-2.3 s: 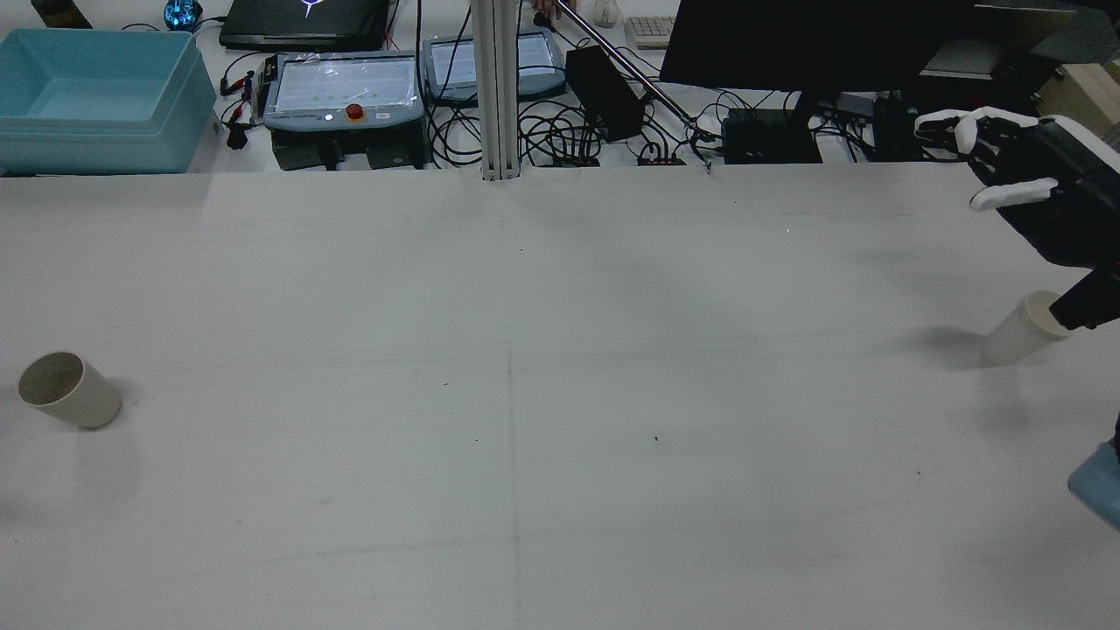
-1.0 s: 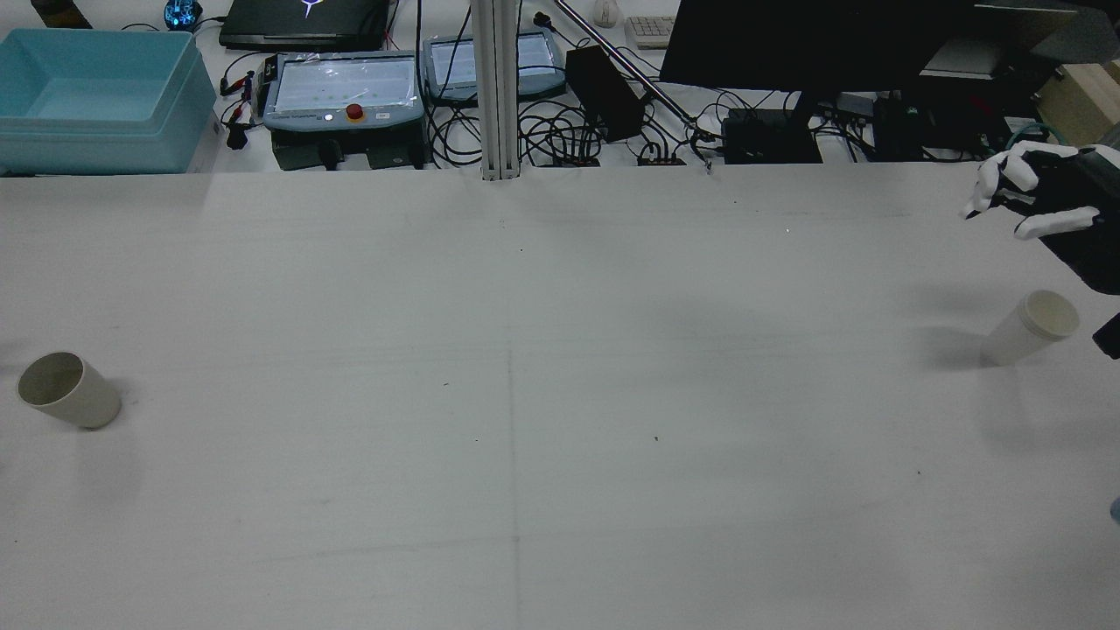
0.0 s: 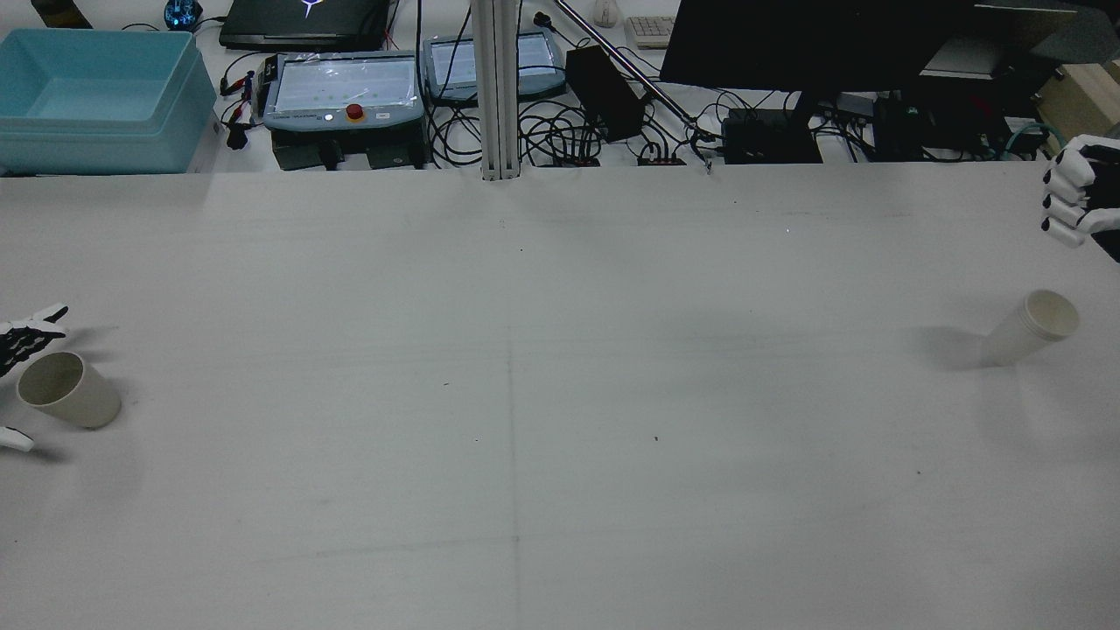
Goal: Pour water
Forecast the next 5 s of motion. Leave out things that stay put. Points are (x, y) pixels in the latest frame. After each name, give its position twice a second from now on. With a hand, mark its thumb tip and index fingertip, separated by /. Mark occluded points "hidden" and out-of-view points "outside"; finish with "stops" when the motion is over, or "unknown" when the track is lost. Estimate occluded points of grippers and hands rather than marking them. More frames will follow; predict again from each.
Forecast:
beige plastic cup: (70, 390) (77, 385) (84, 381) (91, 376) (90, 373) (92, 373) (93, 373) (103, 366) (122, 351) (141, 336) (150, 319)
left robot hand: (31, 446)/(67, 310) (59, 432)/(64, 327) (86, 418)/(62, 344) (112, 404)/(59, 361) (113, 395)/(50, 363) (119, 390)/(58, 357) (125, 386)/(66, 351) (136, 376)/(82, 341) (154, 360)/(108, 325) (172, 343)/(134, 310) (173, 338)/(142, 290)
right robot hand: (1080, 226)/(1085, 182) (1094, 226)/(1096, 183) (1107, 226)/(1108, 183) (1118, 226)/(1118, 184) outside outside outside outside outside outside outside

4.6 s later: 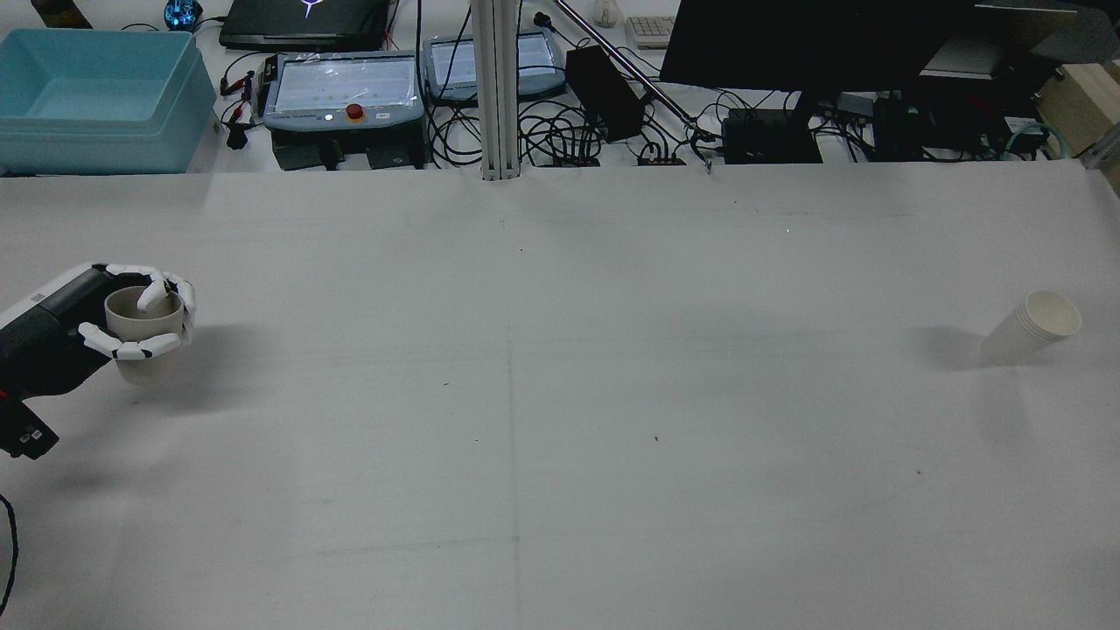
beige plastic cup: (145, 333) (152, 314) (158, 296) (171, 283) (197, 283) (224, 283) (235, 285) stops
left robot hand: (177, 340)/(140, 306) (172, 338)/(143, 286) (168, 336)/(145, 265) (176, 329)/(155, 250) (213, 311)/(181, 249) (251, 293)/(208, 247) (266, 286)/(220, 248) stops
right robot hand: outside outside outside (1089, 287)/(1106, 238) (1102, 309)/(1106, 242) (1115, 332)/(1106, 247) (1106, 346)/(1088, 250) (1083, 355)/(1058, 253) (1047, 367)/(1015, 263) (1007, 380)/(968, 275) (994, 380)/(964, 283)

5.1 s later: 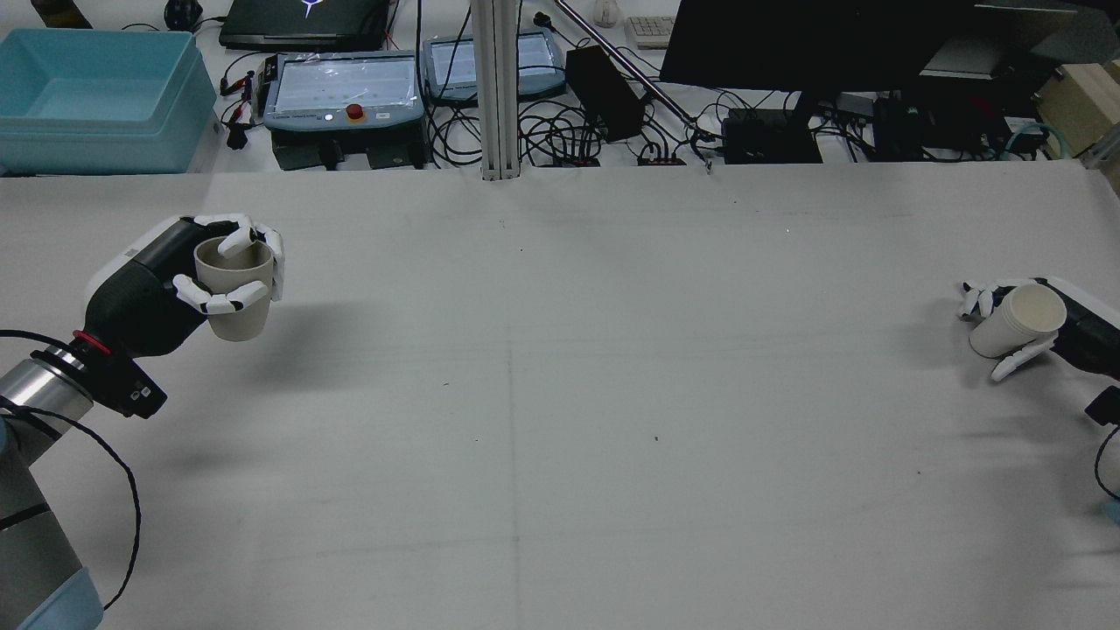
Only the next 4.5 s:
beige plastic cup: (235, 289) (272, 281) (384, 251) (451, 281) (474, 294) (414, 309) (274, 332) (136, 355) (89, 352) (81, 357)
white paper cup stack: (1019, 322) (1012, 271) (994, 107) hidden hidden (711, 164) (888, 180) (1063, 196) (1087, 223) (1102, 229)
left robot hand: (266, 289)/(221, 248) (302, 281)/(255, 244) (416, 251)/(369, 215) (486, 282)/(441, 244) (509, 296)/(464, 255) (447, 308)/(404, 268) (302, 325)/(265, 291) (159, 341)/(127, 313) (115, 337)/(79, 313) (103, 355)/(108, 275)
right robot hand: (992, 380)/(964, 285) (975, 311)/(970, 265) (950, 156)/(952, 108) (836, 21)/(841, 11) (690, 136)/(685, 69) (699, 215)/(689, 124) (866, 211)/(858, 151) (1031, 207)/(1026, 179) (1061, 230)/(1057, 204) (1069, 252)/(1055, 213)

